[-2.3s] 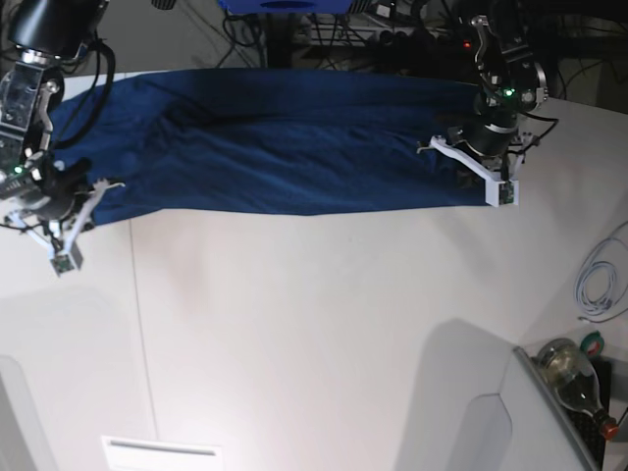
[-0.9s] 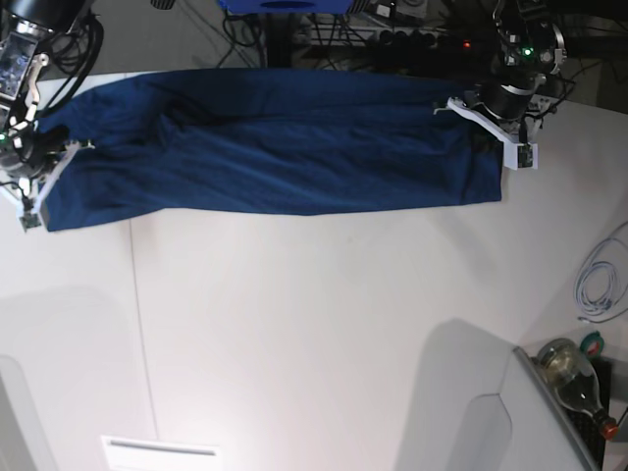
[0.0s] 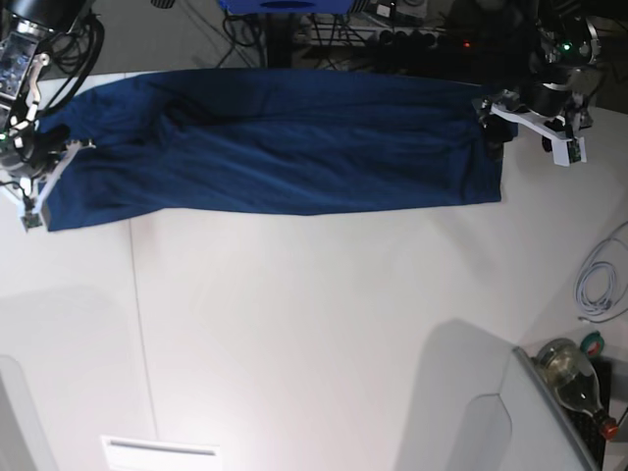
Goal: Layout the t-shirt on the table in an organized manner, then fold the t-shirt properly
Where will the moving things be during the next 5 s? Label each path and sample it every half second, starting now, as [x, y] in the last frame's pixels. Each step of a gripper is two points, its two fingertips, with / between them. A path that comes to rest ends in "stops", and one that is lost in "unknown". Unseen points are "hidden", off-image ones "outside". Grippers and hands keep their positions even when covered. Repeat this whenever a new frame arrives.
dark blue t-shirt: [271, 145] [271, 145] [271, 145] [275, 148] [287, 151] [247, 149] [241, 149] [238, 149] stops
robot's left gripper: [541, 147]/[489, 156] [528, 124]/[483, 134] [490, 154]/[457, 161] [495, 167]/[493, 168] [494, 173]/[491, 173] [347, 178]/[344, 177] [298, 171]/[295, 170] [282, 168]/[278, 167] [277, 175]/[274, 174] [226, 185]/[212, 176] [458, 179]/[458, 179]
robot's right gripper: [54, 182]/[53, 182] [55, 182]/[53, 182] [55, 181]/[53, 181] [55, 182]/[53, 182] [54, 181]/[53, 181] [55, 182]/[53, 183] [54, 182]/[52, 183] [54, 182]/[52, 183] [54, 182]/[52, 183] [54, 182]/[52, 183] [120, 197]/[114, 201]

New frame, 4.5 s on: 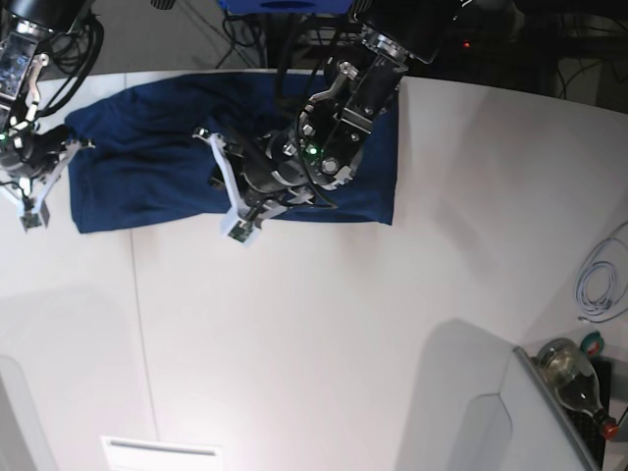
dark blue t-shirt: [235, 149] [235, 149] [235, 149] [235, 149] [233, 149] [229, 149] [229, 149] [226, 149] stops
robot's left gripper: [226, 185]/[212, 176] [458, 179]/[458, 179] [606, 98]/[606, 98] [593, 86]/[593, 86] [590, 89]/[590, 89] stops
robot's right gripper: [54, 182]/[52, 183] [120, 197]/[114, 201] [284, 157]/[264, 195] [309, 162]/[299, 179] [264, 157]/[263, 159] [263, 129]/[247, 161] [335, 149]/[334, 152] [288, 123]/[287, 126] [216, 118]/[215, 120] [188, 139]/[186, 142] [236, 137]/[234, 139]

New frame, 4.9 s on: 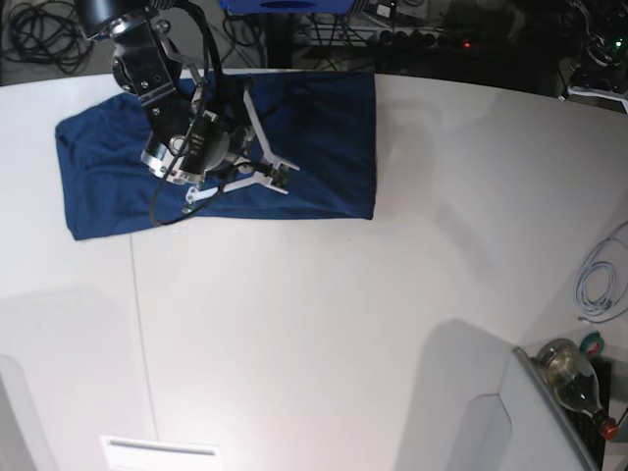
dark blue t-shirt: [222, 150] [222, 150] [222, 150] [222, 150] [222, 150] [222, 150] [222, 150] [222, 150] [218, 156] [214, 161] [214, 161]
robot's left gripper: [590, 89]/[590, 89] [588, 80]/[588, 80] [588, 80]/[588, 80] [588, 80]/[587, 80] [588, 80]/[587, 80] [587, 80]/[587, 80] [538, 125]/[538, 125] [372, 173]/[372, 173] [367, 147]/[367, 147] [361, 214]/[361, 214] [362, 227]/[362, 227]
robot's right gripper: [245, 148]/[243, 150] [200, 131]/[198, 133] [215, 118]/[177, 152] [201, 132]/[195, 138] [190, 158]/[188, 159] [190, 161]/[171, 179] [244, 174]/[243, 175] [253, 197]/[252, 198] [234, 203]/[233, 203] [231, 220]/[230, 221] [198, 220]/[197, 221]

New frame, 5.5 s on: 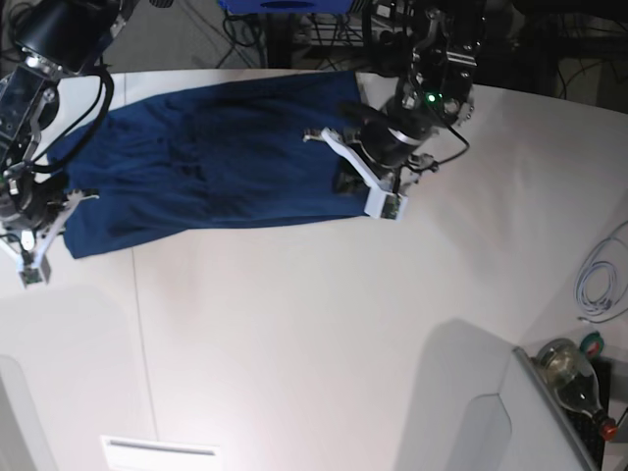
dark blue t-shirt: [214, 161] [229, 161] [242, 171] [242, 171] [242, 171] [241, 170] [245, 167] [247, 166] stops
robot's left gripper: [336, 187]/[336, 187] [370, 166]/[370, 166] [375, 220]/[374, 220] [412, 196]/[412, 196] [410, 212]/[410, 212] [380, 223]/[380, 223] [377, 222]/[377, 222] [367, 210]/[367, 210] [347, 208]/[347, 208] [327, 205]/[327, 205] [324, 204]/[324, 204]
robot's right gripper: [60, 234]/[49, 235] [58, 203]/[31, 190] [93, 171]/[67, 158] [110, 184]/[89, 166] [136, 184]/[111, 169] [144, 172]/[121, 162] [141, 158]/[133, 155] [146, 161]/[144, 161] [171, 176]/[169, 177] [197, 192]/[195, 193] [223, 187]/[221, 188]

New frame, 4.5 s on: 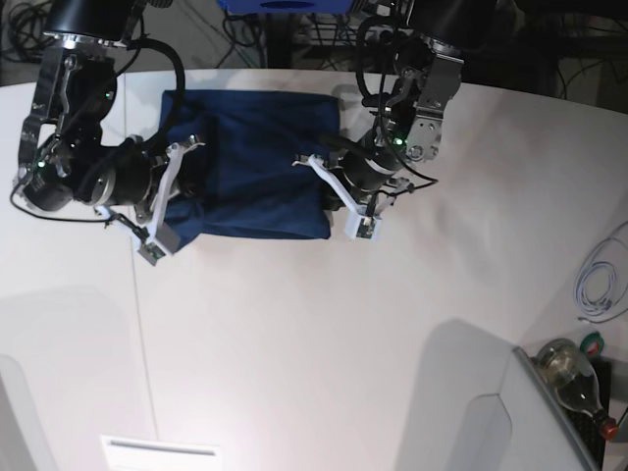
robot's left gripper: [327, 204]/[326, 204] [324, 204]/[324, 204] [324, 203]/[324, 203] [323, 203]/[322, 203] [324, 206]/[324, 206] [484, 172]/[484, 172] [523, 159]/[523, 159] [526, 159]/[526, 159] [605, 127]/[605, 127] [598, 125]/[598, 125] [594, 123]/[594, 123]
robot's right gripper: [200, 191]/[198, 192] [227, 186]/[225, 187] [251, 184]/[249, 184] [263, 201]/[261, 202] [272, 195]/[270, 195] [283, 191]/[269, 195] [330, 181]/[306, 195] [373, 172]/[351, 201] [239, 224]/[238, 224] [285, 207]/[284, 208] [219, 232]/[219, 232]

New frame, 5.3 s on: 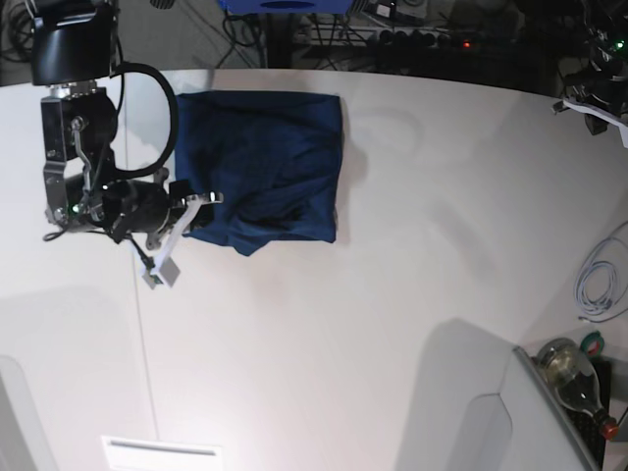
dark blue t-shirt: [258, 167] [258, 169] [258, 170] [258, 171] [258, 171] [258, 171] [262, 166] [268, 161] stops
robot's left gripper: [594, 128]/[594, 128] [594, 127]/[594, 127] [593, 127]/[593, 128] [560, 136]/[560, 136] [583, 121]/[583, 121] [579, 115]/[579, 115] [580, 115]/[580, 116] [580, 117]/[580, 117] [564, 126]/[564, 126] [560, 123]/[559, 123] [562, 138]/[562, 138]
robot's right gripper: [210, 225]/[209, 225] [274, 241]/[274, 241] [302, 279]/[302, 279] [364, 129]/[337, 166] [368, 138]/[351, 160] [350, 143]/[330, 163] [347, 149]/[346, 150] [360, 121]/[359, 121] [359, 115]/[358, 115] [357, 115]/[356, 115] [352, 184]/[324, 206]

